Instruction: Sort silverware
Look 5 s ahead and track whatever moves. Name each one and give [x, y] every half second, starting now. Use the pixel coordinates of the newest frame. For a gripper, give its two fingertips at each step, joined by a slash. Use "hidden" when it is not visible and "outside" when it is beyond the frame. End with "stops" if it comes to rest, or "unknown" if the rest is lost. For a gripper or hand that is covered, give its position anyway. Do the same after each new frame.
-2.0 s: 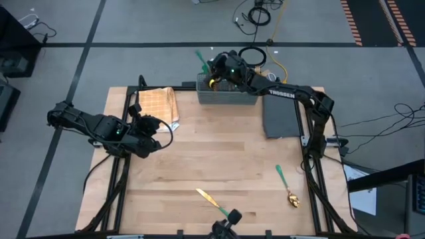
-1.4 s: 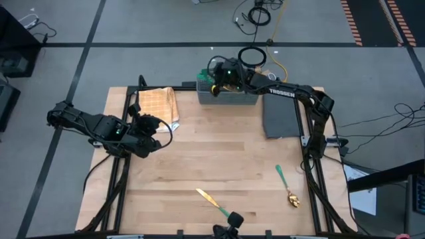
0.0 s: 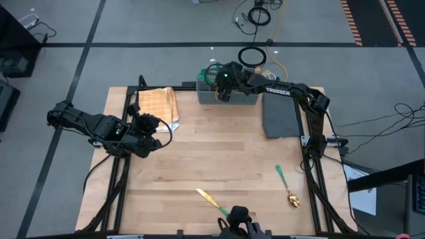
green-handled gold knife: [213, 81] [213, 80] [213, 81] [213, 81] [214, 82] [215, 83] [214, 81] [206, 74] [214, 72] [221, 70] [212, 70]
robot's right gripper: [220, 84]/[222, 78] [220, 85]/[222, 78] [218, 88]/[220, 81] [219, 88]/[221, 82] [222, 86]/[224, 80] [225, 89]/[225, 89] [221, 87]/[221, 87] [210, 76]/[210, 76] [215, 76]/[215, 76] [220, 73]/[220, 73] [210, 73]/[210, 73]

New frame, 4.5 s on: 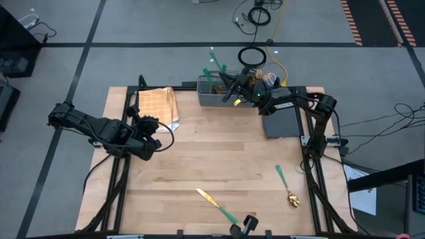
green-handled gold knife: [221, 70] [212, 70] [211, 71] [209, 73] [216, 76] [228, 71] stops
robot's right gripper: [220, 73]/[220, 73] [210, 73]/[210, 73] [210, 75]/[210, 75] [207, 76]/[207, 76] [218, 77]/[218, 77] [235, 74]/[235, 74] [244, 81]/[244, 81] [242, 85]/[242, 85] [239, 82]/[239, 82] [237, 85]/[235, 81] [241, 70]/[239, 64]

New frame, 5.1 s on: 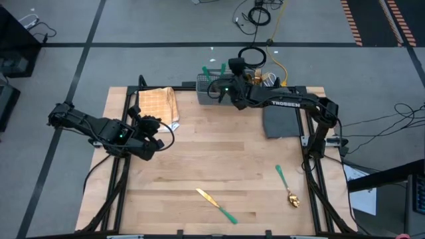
green-handled gold spoon: [288, 187] [288, 187] [288, 187] [288, 187] [288, 187] [282, 182] [269, 153] [266, 117] [264, 89] [260, 79] [259, 80]
robot's right gripper: [240, 66]/[239, 60] [238, 92]/[242, 87] [267, 165]/[271, 161] [281, 188]/[290, 182] [285, 194]/[292, 188] [281, 189]/[281, 189] [274, 156]/[274, 156] [267, 119]/[267, 119] [271, 84]/[271, 84] [260, 73]/[260, 73] [260, 76]/[260, 76]

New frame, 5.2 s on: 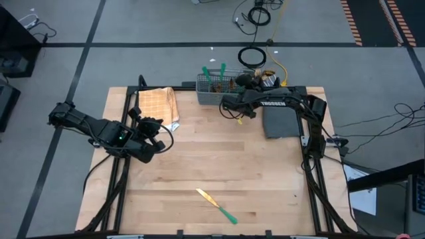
green-handled gold spoon: [258, 81] [259, 83] [256, 84] [253, 85] [250, 86] stops
robot's right gripper: [259, 78]/[259, 77] [260, 81]/[255, 77] [259, 82]/[254, 78] [257, 82]/[253, 79] [242, 83]/[242, 79] [259, 112]/[263, 108] [262, 111]/[267, 108] [263, 116]/[268, 114] [258, 113]/[263, 110] [258, 114]/[262, 112] [258, 117]/[258, 117]

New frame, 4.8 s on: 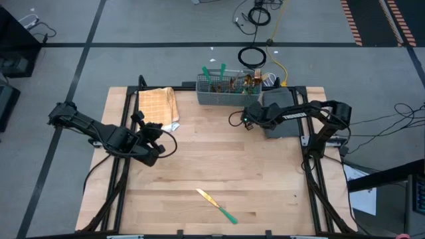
green-handled gold knife: [229, 71] [229, 71] [229, 71] [229, 71] [229, 71] [229, 71] [229, 71] [229, 71] [226, 74] [222, 77] [221, 79]
green-handled gold spoon: [247, 86] [247, 86] [247, 86] [247, 86] [246, 86] [245, 86] [245, 86] [245, 86] [242, 89] [241, 94] [242, 100]
gray cutlery basket: [228, 88] [228, 88] [228, 88] [228, 88] [228, 88] [228, 88] [228, 88] [228, 88] [225, 91] [222, 94] [221, 96]
robot's right gripper: [258, 114]/[258, 114] [258, 118]/[259, 117] [252, 115]/[260, 111] [253, 117]/[254, 116] [255, 123]/[255, 123] [265, 106]/[265, 106] [258, 115]/[263, 112] [254, 118]/[262, 114] [255, 115]/[256, 115] [255, 121]/[255, 121] [264, 111]/[264, 111]

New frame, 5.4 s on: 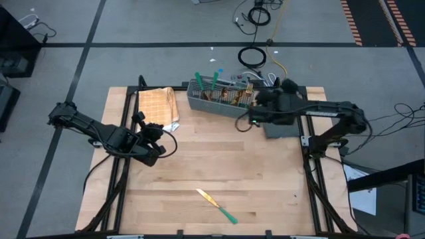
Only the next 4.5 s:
green-handled gold spoon: [244, 104] [240, 96] [242, 93] [241, 94] [240, 96] [240, 100] [240, 101] [239, 96] [239, 92] [239, 88]
robot's right gripper: [274, 92]/[274, 92] [252, 84]/[252, 84] [254, 75]/[254, 75] [251, 76]/[251, 76] [249, 80]/[246, 77] [233, 87]/[234, 85] [228, 121]/[228, 121] [231, 114]/[231, 114] [228, 108]/[228, 108] [229, 104]/[229, 104]

